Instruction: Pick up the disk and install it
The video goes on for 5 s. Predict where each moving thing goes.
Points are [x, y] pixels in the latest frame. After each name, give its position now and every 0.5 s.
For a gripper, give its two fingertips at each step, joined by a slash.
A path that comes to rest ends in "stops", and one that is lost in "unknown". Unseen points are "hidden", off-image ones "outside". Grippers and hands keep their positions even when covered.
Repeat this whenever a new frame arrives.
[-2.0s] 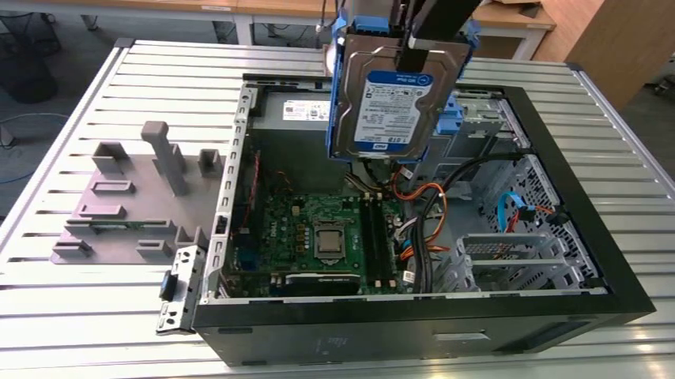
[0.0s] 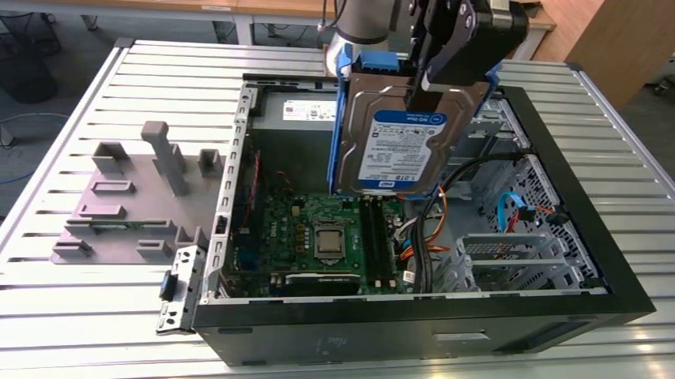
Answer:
hard drive in blue caddy: [405, 127] [406, 129] [406, 127] [406, 127] [406, 127] [405, 127] [405, 127] [405, 128] [408, 134] [409, 140] [410, 145]
gripper: [395, 93]/[400, 116] [396, 99]/[401, 122] [395, 95]/[400, 118] [395, 95]/[400, 118] [395, 95]/[400, 118] [395, 94]/[400, 116] [395, 94]/[400, 117] [395, 95]/[400, 118] [396, 99]/[402, 123] [398, 105]/[404, 130] [401, 114]/[406, 139]

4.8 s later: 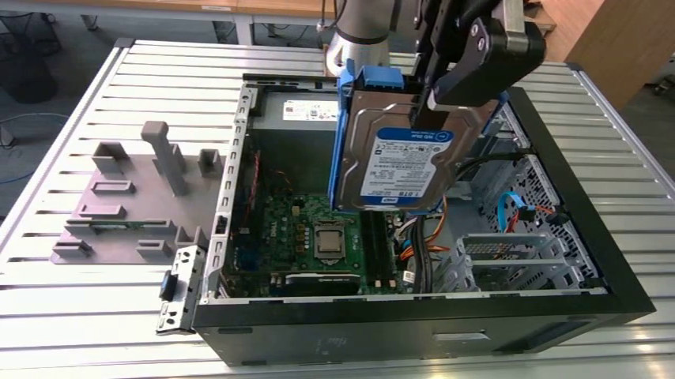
hard drive in blue caddy: [409, 143] [411, 148] [411, 152] [412, 154] [416, 154] [421, 154] [426, 154] [433, 157] [440, 160] [450, 162] [466, 162]
gripper: [400, 110]/[405, 135] [402, 118]/[408, 144] [402, 120]/[408, 146] [402, 121]/[409, 147] [406, 121]/[412, 147] [408, 121]/[414, 147] [418, 120]/[424, 146] [430, 121]/[438, 148] [434, 127]/[442, 154] [446, 127]/[455, 153] [462, 126]/[472, 152]

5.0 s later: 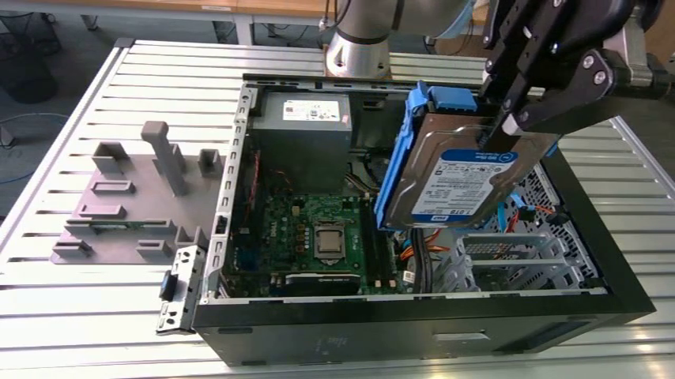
hard drive in blue caddy: [466, 162] [474, 164] [483, 167] [493, 171] [503, 175] [516, 176] [529, 176] [541, 177] [545, 177] [563, 178] [574, 179]
gripper: [462, 126]/[472, 152] [474, 125]/[484, 152] [480, 129]/[491, 156] [489, 133]/[500, 160] [503, 135]/[516, 163] [520, 136]/[533, 164] [538, 135]/[552, 163] [551, 135]/[566, 162] [555, 135]/[570, 162] [573, 134]/[589, 161] [592, 133]/[609, 160]

